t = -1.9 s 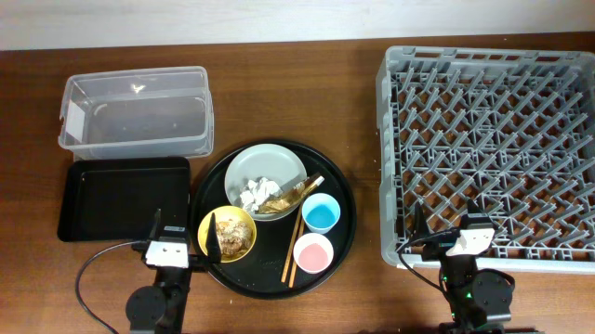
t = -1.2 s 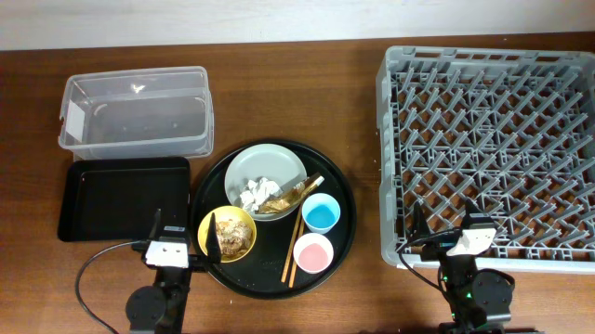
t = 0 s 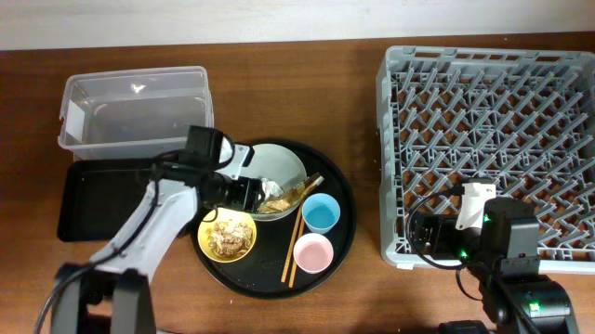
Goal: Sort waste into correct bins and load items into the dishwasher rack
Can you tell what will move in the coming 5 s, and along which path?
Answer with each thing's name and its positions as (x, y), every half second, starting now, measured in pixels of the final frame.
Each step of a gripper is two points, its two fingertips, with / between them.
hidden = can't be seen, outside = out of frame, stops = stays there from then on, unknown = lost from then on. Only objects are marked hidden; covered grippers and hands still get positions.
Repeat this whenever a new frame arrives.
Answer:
large crumpled white tissue: (268, 189) (267, 189) (266, 188) (266, 187) (268, 189) (231, 123) hidden (176, 109) (176, 109) (176, 109) hidden
gold and brown wrapper: (291, 195) (291, 195) (291, 195) (291, 195) (291, 195) (291, 195) (291, 195) (291, 195) (286, 181) (255, 132) (180, 85)
robot's left gripper: (233, 191)/(263, 197) (244, 187)/(244, 187) (161, 89)/(179, 89) (179, 105)/(205, 106) (250, 183)/(267, 188) (224, 125)/(224, 125) (182, 113)/(208, 113) (261, 199)/(288, 214) (264, 203)/(277, 210) (265, 187)/(265, 187) (152, 110)/(170, 110)

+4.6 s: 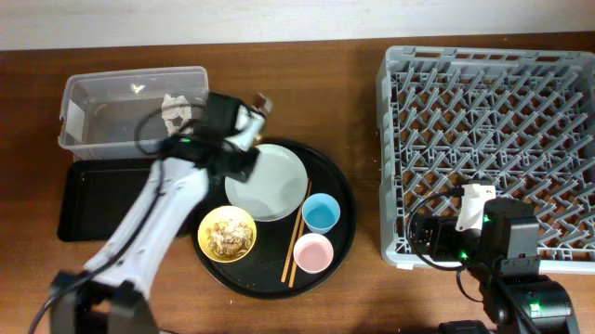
gold and brown wrapper: (249, 122) (181, 88) (186, 106) stops
yellow bowl: (227, 234) (227, 234) (227, 234) (227, 234) (222, 234) (188, 200) (162, 182) (139, 169) (164, 175) (199, 185) (235, 187)
food scraps: (230, 238) (230, 238) (230, 238) (230, 238) (224, 238) (189, 204) (155, 197) (147, 201) stops
robot's left gripper: (244, 160)/(244, 160) (142, 111)/(170, 111) (221, 182)/(246, 186) (247, 236)/(258, 239) (249, 240)/(249, 240) (231, 192)/(231, 192) (165, 170)/(165, 170) (127, 156)/(127, 156) (129, 162)/(129, 162) (154, 158)/(154, 158) (271, 185)/(271, 185)

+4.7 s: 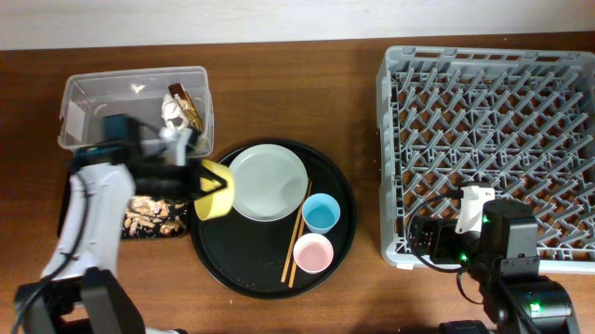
yellow bowl: (214, 189) (249, 186) (277, 182) stops
pink cup: (313, 253) (313, 253) (313, 253) (312, 256) (308, 247) (320, 177) (331, 183) (337, 186) (337, 185) (358, 173) (461, 173)
robot's left gripper: (224, 183)/(224, 183) (285, 183)/(285, 183) (271, 190)/(288, 197) (288, 248)/(304, 257) (290, 243)/(290, 243) (315, 174)/(315, 174) (328, 184)/(328, 184) (329, 186)/(329, 186) (330, 186)/(330, 186) (266, 174)/(276, 173) (232, 182)/(245, 181)
robot's right gripper: (411, 219)/(458, 220) (411, 220)/(458, 221) (411, 220)/(458, 221) (411, 220)/(458, 222) (411, 221)/(458, 222) (358, 206)/(382, 188) (349, 203)/(352, 178) (339, 211)/(339, 187) (338, 200)/(338, 181) (340, 191)/(351, 181) (477, 159)/(503, 169)

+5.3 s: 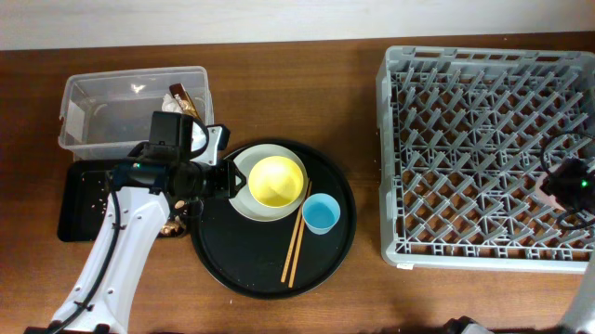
pink cup: (554, 190) (550, 206) (545, 211) (542, 214) hidden (542, 214) stops
blue cup: (321, 213) (321, 215) (323, 220) (326, 206) (333, 158) (334, 156) (333, 161) (492, 148) (527, 163) (519, 164) (513, 165)
robot's left gripper: (232, 182)/(245, 181) (230, 182)/(247, 181) (285, 197)/(305, 204) (307, 214)/(307, 214) (320, 154)/(320, 154) (324, 154)/(324, 154) (303, 162)/(318, 161) (196, 170)/(224, 164) (195, 172)/(223, 166) (195, 173)/(223, 167) (192, 182)/(224, 175)
robot's right gripper: (550, 182)/(573, 201) (533, 181)/(560, 211) (445, 161)/(480, 176) (441, 164)/(481, 179) (357, 171)/(372, 161) (342, 171)/(345, 158) (343, 172)/(350, 163) (500, 135)/(526, 146) (515, 166)/(541, 182) (507, 141)/(542, 166) (430, 143)/(463, 156)

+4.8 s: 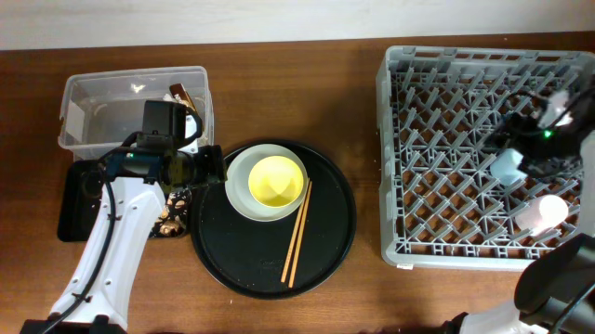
yellow bowl: (276, 181) (276, 181) (304, 152) (332, 123) (430, 118) (527, 113) (586, 109) hidden hidden (528, 120) (528, 120)
robot's left gripper: (193, 174)/(225, 167) (170, 195)/(207, 184) (143, 205)/(186, 186) stops
robot's right gripper: (483, 142)/(515, 165) (327, 162)/(359, 155) (292, 192)/(306, 190) (365, 121)/(365, 121) (568, 76)/(569, 76) outside (589, 119)/(591, 119) (530, 129)/(530, 129) (472, 105)/(493, 110) (321, 161)/(344, 159) (305, 191)/(315, 190)

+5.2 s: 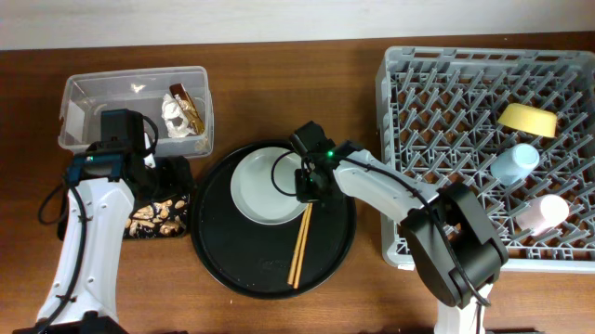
grey plate: (271, 186) (274, 196) (365, 96) hidden hidden hidden (462, 105) stops
wooden chopstick: (300, 233) (305, 233) (305, 233) (305, 233) (305, 233) (305, 233) (305, 233) (305, 233) (277, 227) (241, 220) (241, 220)
wooden chopstick: (305, 236) (309, 235) (309, 235) (309, 235) (309, 235) (309, 235) (309, 235) (309, 235) (313, 232) (325, 221) (351, 194)
robot's right gripper: (309, 193)/(313, 193) (315, 190)/(315, 190) (457, 82)/(458, 82) (528, 85)/(528, 85) (486, 110)/(511, 111) (373, 156)/(404, 156) (300, 232)/(328, 230) (308, 234)/(334, 233) (307, 233)/(333, 233) (316, 228)/(316, 228) (372, 172)/(373, 172)

